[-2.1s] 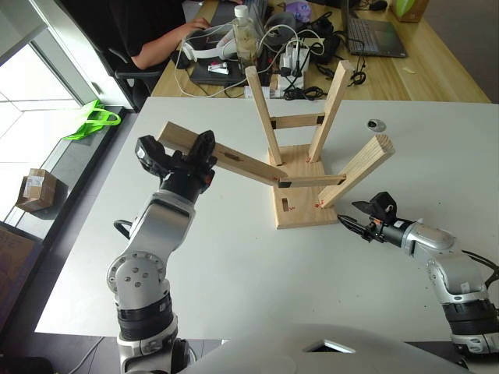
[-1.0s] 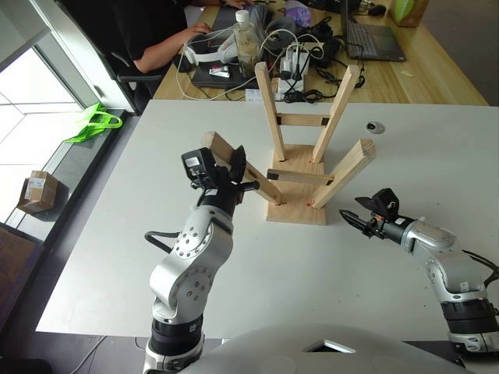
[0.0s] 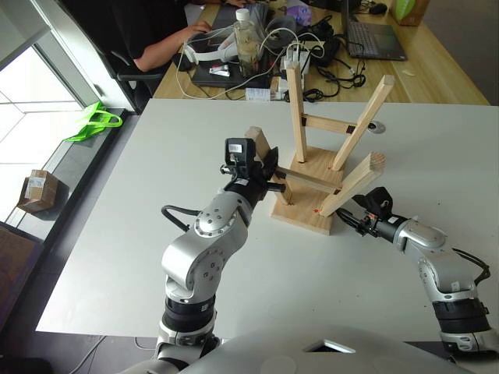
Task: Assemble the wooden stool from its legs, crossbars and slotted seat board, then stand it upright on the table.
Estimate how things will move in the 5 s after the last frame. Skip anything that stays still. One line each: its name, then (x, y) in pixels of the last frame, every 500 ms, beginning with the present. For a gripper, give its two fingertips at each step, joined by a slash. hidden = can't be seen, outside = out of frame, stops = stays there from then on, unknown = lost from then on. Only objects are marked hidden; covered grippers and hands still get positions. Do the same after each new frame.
wooden stool leg: (270, 166) (280, 163) (274, 165) (272, 167) (268, 164) (269, 163) (269, 163) (267, 161) (269, 162) (271, 164) (274, 160)
left gripper: (276, 146)/(260, 149) (289, 145)/(272, 146) (282, 147)/(264, 147) (281, 150)/(264, 151) (278, 153)/(258, 153) (281, 139)/(246, 139) (286, 154)/(252, 151) (271, 78)/(225, 74) (240, 9)/(187, 8) (218, 86)/(179, 89) (217, 145)/(185, 148)
right gripper: (335, 209)/(352, 197) (336, 209)/(352, 198) (336, 209)/(353, 197) (340, 203)/(356, 190) (376, 186)/(398, 187) (372, 187)/(394, 189) (372, 186)/(393, 188) (370, 183)/(392, 184) (380, 161)/(402, 161) (442, 75)/(463, 71) (442, 25)/(462, 15)

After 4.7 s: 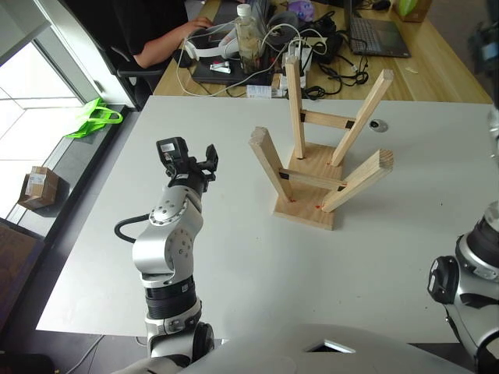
wooden stool: (319, 160) (321, 157) (322, 156) (323, 153) (329, 147) (341, 144) (349, 143) (350, 143) (342, 142) (326, 137) (313, 134)
wooden stool leg: (272, 164) (275, 157) (275, 153) (275, 148) (282, 142) (298, 147) (309, 150) (310, 150) (317, 148) (341, 147) (361, 144)
left gripper: (212, 144)/(180, 148) (220, 146)/(188, 148) (239, 142)/(208, 143) (266, 147)/(238, 146) (281, 158)/(255, 153) (291, 143)/(268, 133) (269, 128)/(244, 121) (220, 119)/(189, 121) (247, 127)/(214, 126) (334, 144)/(302, 134) (404, 157)/(373, 140)
right gripper: (479, 27)/(497, 19) (417, 24)/(437, 12) (371, 84)/(393, 72) (357, 171)/(383, 162) (350, 165)/(374, 157) (337, 175)/(356, 165) (354, 178)/(374, 170) (403, 164)/(428, 163) (413, 141)/(441, 146) (398, 119)/(425, 122) (388, 108)/(414, 108)

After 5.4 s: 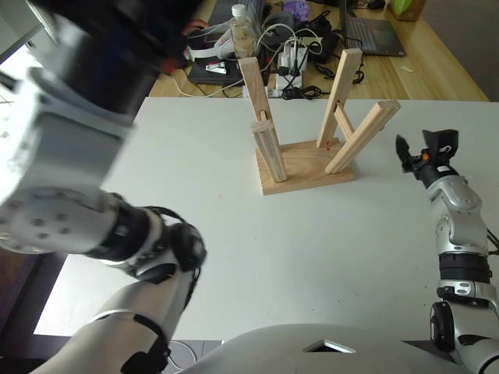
wooden stool: (313, 134) (316, 134) (308, 136) (298, 136) (291, 129) (288, 139) (290, 138) (294, 127) (299, 96) (343, 86) (369, 81)
wooden stool leg: (363, 137) (363, 137) (358, 138) (348, 132) (339, 99) (331, 107) (333, 107) (344, 103) (347, 88) (380, 104) (400, 115)
left gripper: outside (248, 189)/(229, 179) (264, 191)/(247, 182) (262, 196)/(244, 185) (250, 171)/(229, 157) (243, 167)/(222, 152) (250, 181)/(231, 166) (254, 183)/(234, 168) stops
right gripper: (398, 135)/(423, 130) (352, 182)/(366, 171) (337, 191)/(351, 179) (332, 194)/(347, 181) (335, 180)/(350, 164) (339, 168)/(353, 152) (326, 180)/(342, 165) (331, 163)/(343, 155) (340, 105)/(353, 106) (386, 81)/(410, 85) (414, 66)/(444, 73)

